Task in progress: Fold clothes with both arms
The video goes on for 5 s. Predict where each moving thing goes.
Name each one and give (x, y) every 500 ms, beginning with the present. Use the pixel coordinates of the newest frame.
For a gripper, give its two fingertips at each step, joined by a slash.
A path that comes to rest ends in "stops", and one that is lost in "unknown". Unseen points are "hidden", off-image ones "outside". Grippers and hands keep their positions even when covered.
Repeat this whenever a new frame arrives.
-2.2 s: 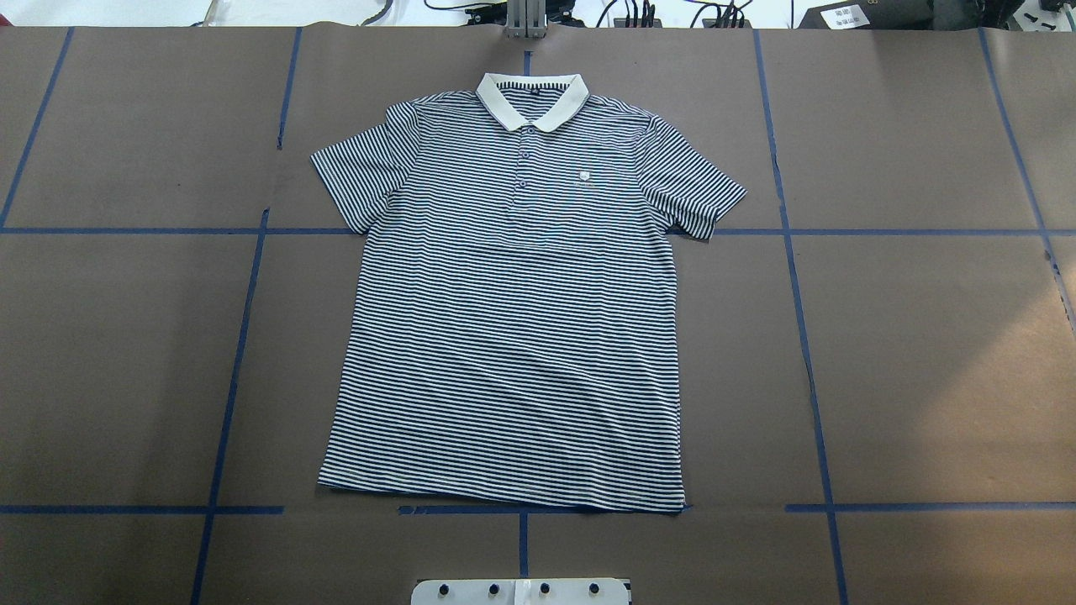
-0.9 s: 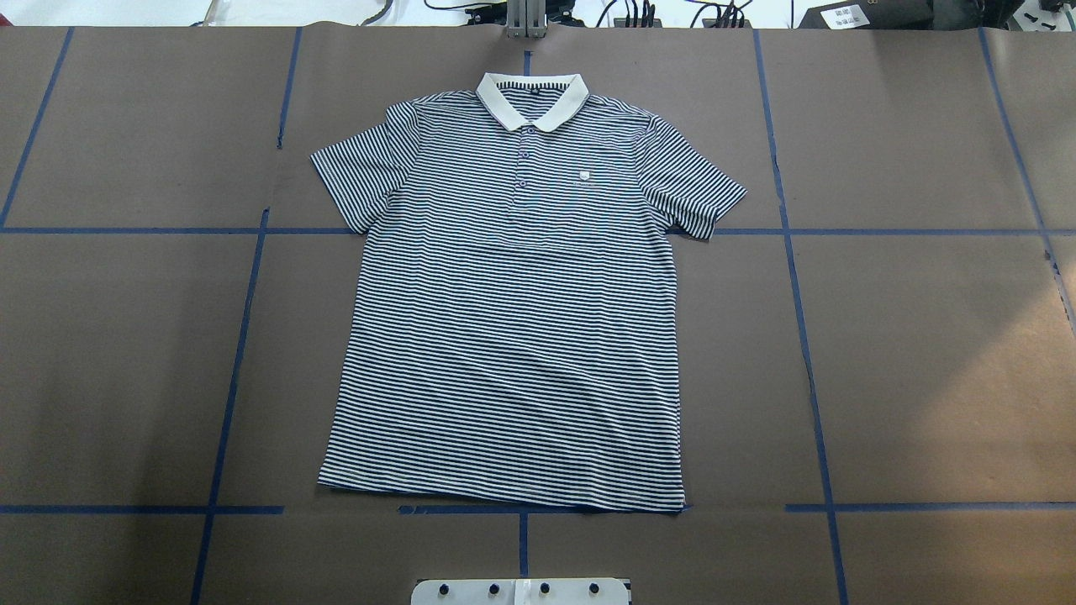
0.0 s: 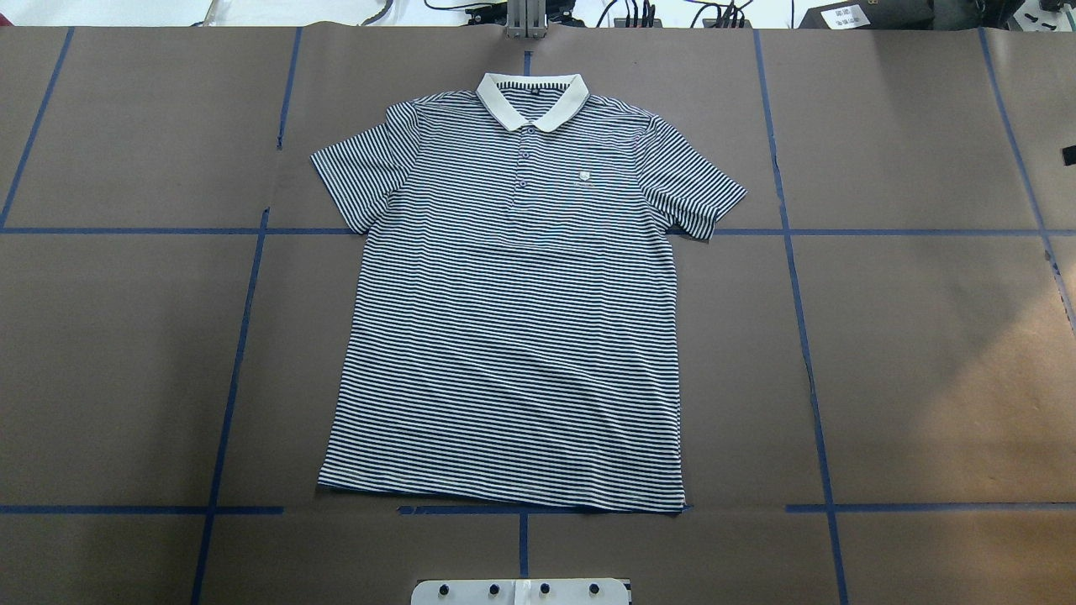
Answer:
robot's right gripper: (1063, 159)/outside (843, 132)/(898, 135) (740, 159)/(779, 164) (726, 176)/(759, 180) (722, 189)/(753, 191) (724, 192)/(749, 194) (727, 186)/(728, 186) (680, 152)/(681, 152) (598, 149)/(599, 149) (587, 153)/(588, 154) (564, 148)/(589, 155)

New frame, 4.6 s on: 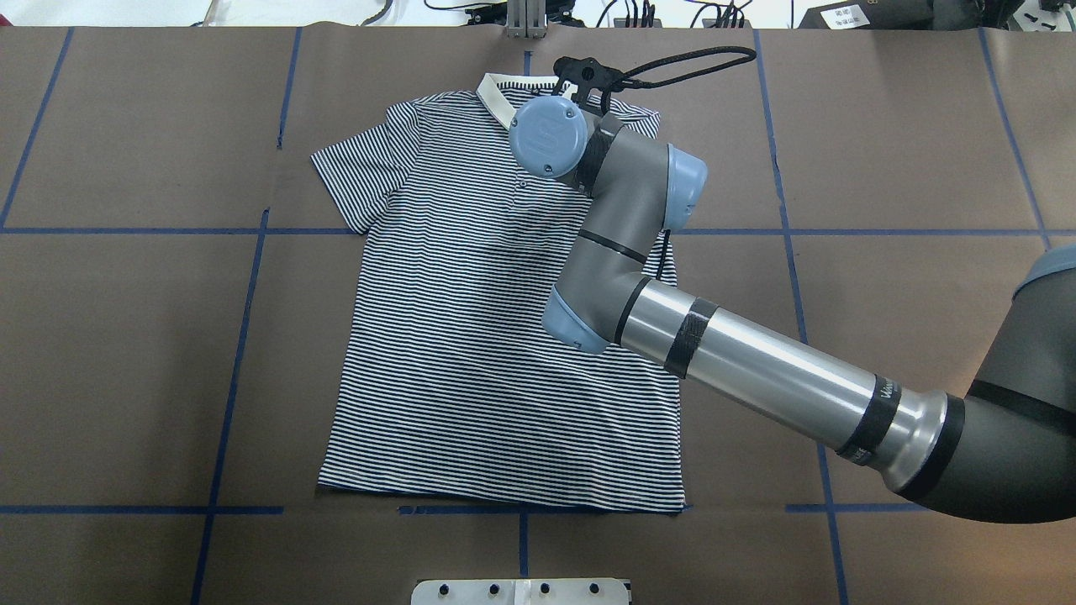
robot's left gripper: outside outside outside outside (82, 99)/(132, 116) (234, 109)/(277, 107) (279, 120)/(317, 118) (294, 137)/(331, 137) (304, 150)/(340, 151) (309, 156)/(339, 156) (321, 153)/(336, 154)
robot's right gripper: (586, 153)/(588, 154) (555, 145)/(590, 154) (540, 134)/(598, 142) (625, 119)/(688, 115) (801, 120)/(860, 102) (869, 130)/(924, 113) (875, 133)/(929, 116) (878, 135)/(932, 118) (880, 139)/(935, 122) stops

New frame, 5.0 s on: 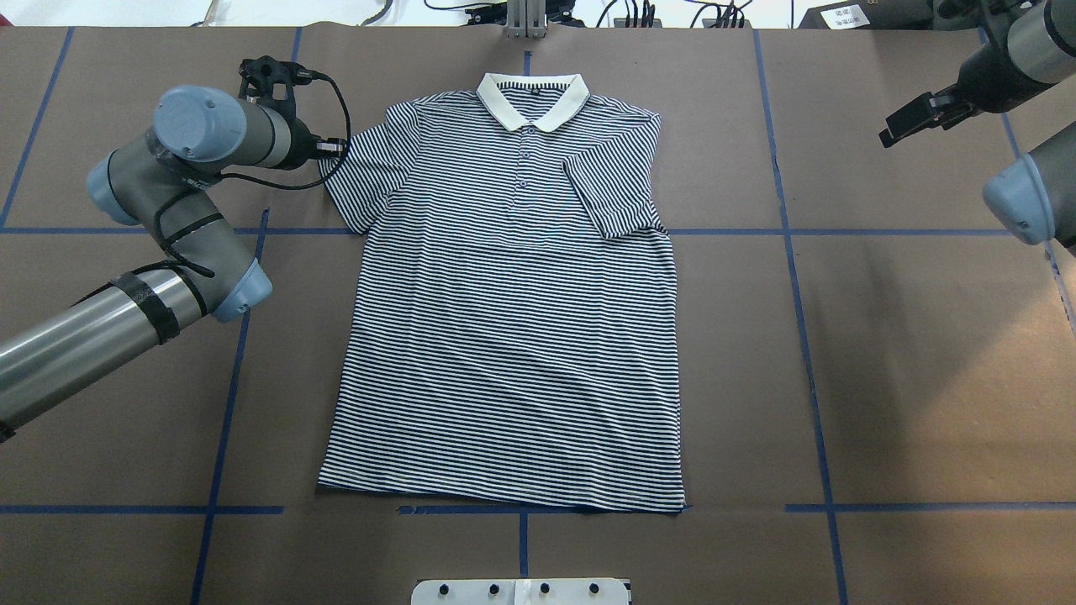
robot's left gripper: (323, 152)/(336, 153) (342, 143)/(343, 143) (416, 141)/(418, 141) (468, 163)/(469, 163) (458, 162)/(499, 160) (401, 183)/(461, 188) (369, 245)/(431, 253) (335, 366)/(398, 369) (308, 454)/(368, 453) (315, 470)/(353, 469) (321, 471)/(344, 470)
robot's right gripper: (883, 142)/(938, 126) (883, 142)/(938, 126) (884, 143)/(939, 127) (886, 145)/(940, 129) (874, 145)/(929, 130) (767, 190)/(828, 188) (622, 334)/(688, 345) (637, 445)/(703, 458) (644, 450)/(711, 463) stops

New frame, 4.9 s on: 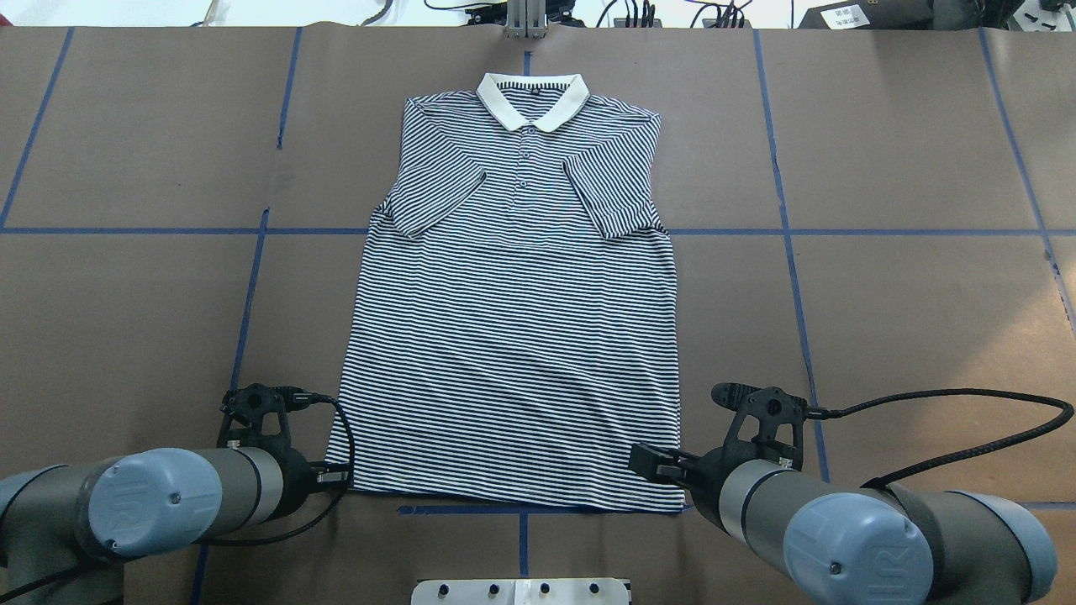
striped polo shirt: (516, 308) (516, 308) (516, 308) (516, 308) (516, 308) (516, 308) (518, 313) (521, 385) (516, 353) (513, 309) (513, 283)
robot's left gripper: (319, 471)/(347, 470) (331, 472)/(332, 472) (335, 472)/(336, 472) (338, 473)/(339, 473) (338, 473)/(339, 473) (339, 474)/(340, 474) (338, 481)/(339, 481) (308, 515)/(309, 515) (310, 462)/(312, 462) (294, 333)/(296, 333) (318, 238)/(319, 238)
robot's right gripper: (642, 451)/(710, 464) (642, 451)/(710, 465) (647, 468)/(699, 482) (658, 484)/(691, 493) (661, 493)/(692, 502) (674, 497)/(676, 497) (681, 486)/(682, 486) (743, 515)/(745, 515) (728, 473)/(729, 474) (717, 336)/(719, 337) (684, 241)/(685, 242)

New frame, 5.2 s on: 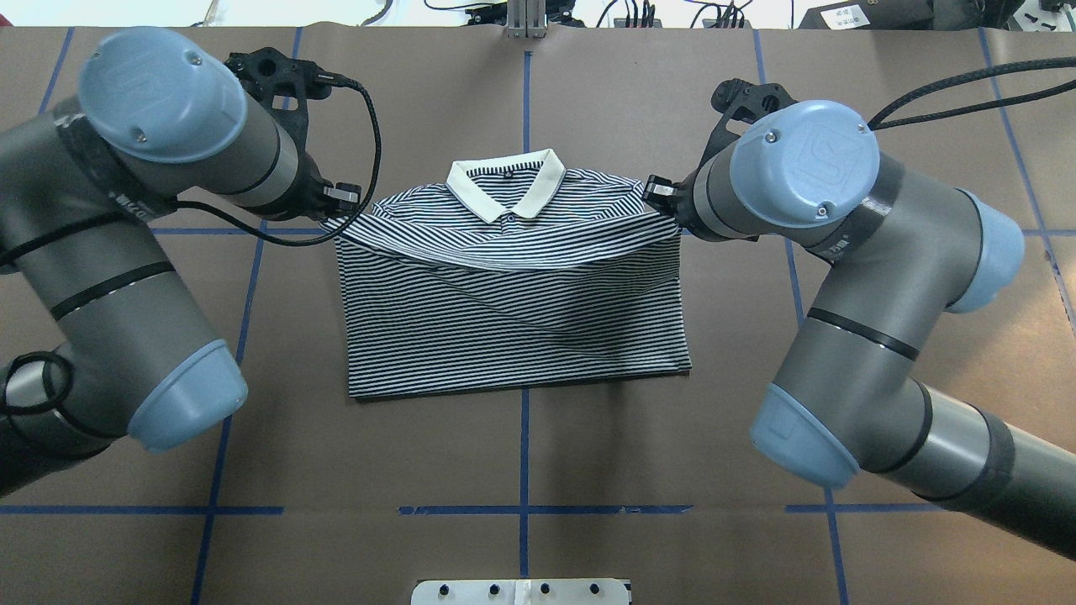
robot's left gripper: (323, 213)/(324, 213) (339, 176)/(340, 176) (350, 186)/(351, 186) (330, 196)/(360, 201) (300, 204)/(359, 216) (331, 310)/(391, 313) (354, 369)/(387, 367) (348, 370)/(382, 368) (343, 370)/(376, 368) (347, 375)/(376, 373) (357, 366)/(358, 366)
robot's right gripper: (682, 220)/(683, 220) (666, 192)/(667, 193) (654, 194)/(655, 195) (652, 195)/(679, 199) (683, 184)/(742, 184) (699, 195)/(760, 192) (702, 195)/(763, 193) (702, 195)/(763, 192) (703, 195)/(764, 193) (706, 198)/(767, 196) (710, 201)/(771, 198)

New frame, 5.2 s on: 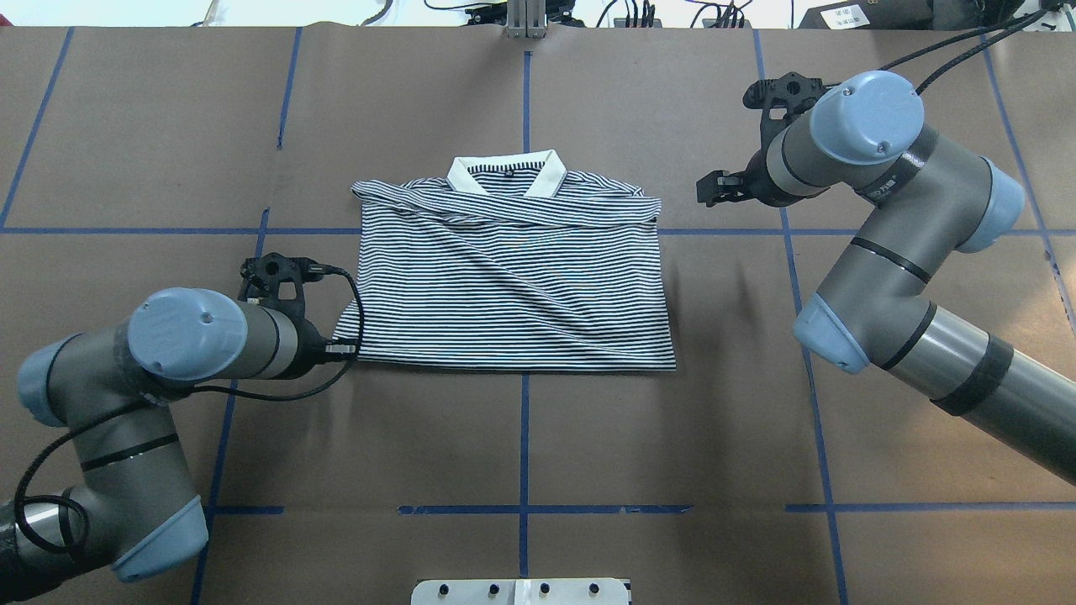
striped polo shirt: (509, 272) (464, 267) (398, 237) (354, 214) stops
robot's left gripper: (339, 353)/(340, 353) (266, 278)/(267, 279) (235, 159)/(236, 159) (226, 103)/(227, 103) (179, 68)/(214, 85) (165, 66)/(221, 94) (164, 70)/(220, 97) (164, 70)/(220, 98) (163, 71)/(219, 99) (158, 74)/(214, 102) (152, 78)/(210, 105)
robot's right gripper: (710, 201)/(771, 199) (708, 204)/(769, 201) (707, 207)/(767, 205) (703, 208)/(764, 206) (638, 208)/(698, 212) (525, 188)/(579, 209) (470, 189)/(514, 213) (457, 186)/(493, 207) (456, 186)/(487, 203) (465, 195)/(468, 197) (489, 204)/(492, 205)

